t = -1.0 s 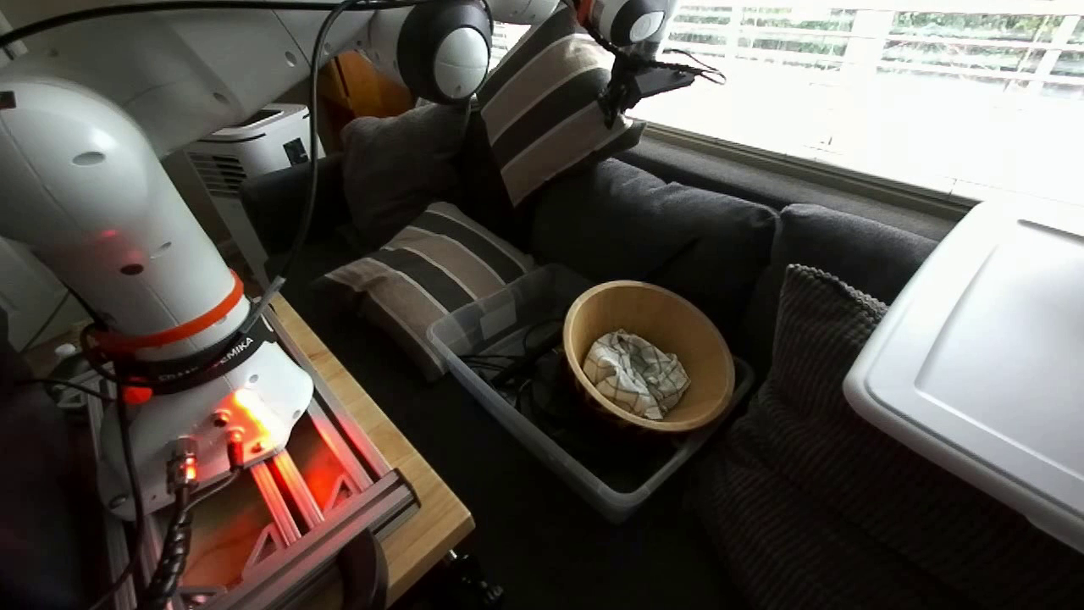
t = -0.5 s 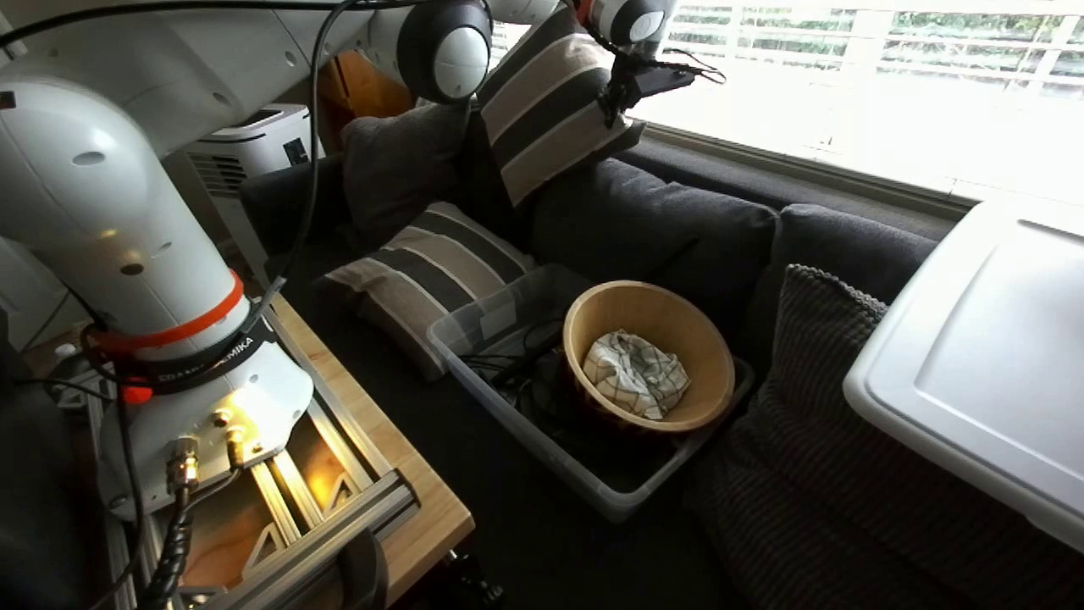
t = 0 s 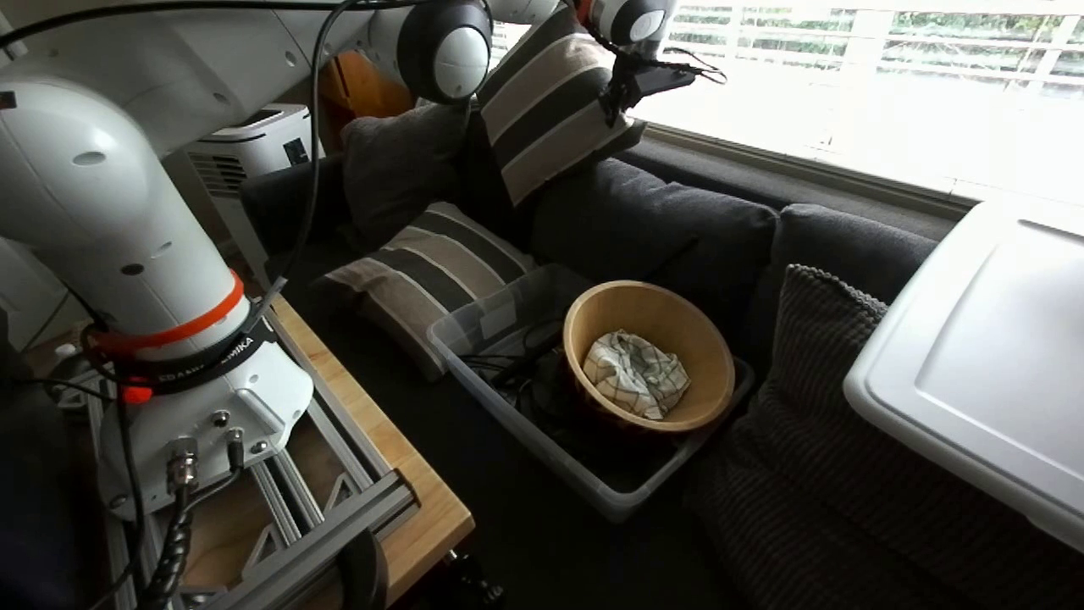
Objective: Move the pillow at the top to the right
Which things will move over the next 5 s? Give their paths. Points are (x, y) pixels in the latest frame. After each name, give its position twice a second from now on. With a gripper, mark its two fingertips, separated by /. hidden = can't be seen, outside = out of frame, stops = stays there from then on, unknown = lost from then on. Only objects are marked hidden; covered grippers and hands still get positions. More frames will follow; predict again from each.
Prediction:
striped gray and beige pillow: (552, 105) (558, 99) (569, 97) (636, 105) (662, 111) (686, 117) (728, 135) (765, 152) (789, 171) (809, 182) (805, 183)
gripper: (616, 125)/(611, 126) (622, 110)/(617, 111) (641, 104)/(636, 105) (714, 99)/(708, 100) (766, 109)/(759, 111) (774, 123)/(766, 124) (826, 134)/(817, 134) (877, 155)/(867, 154) (912, 186)/(901, 183) (997, 147)/(951, 144) (903, 54)/(826, 63)

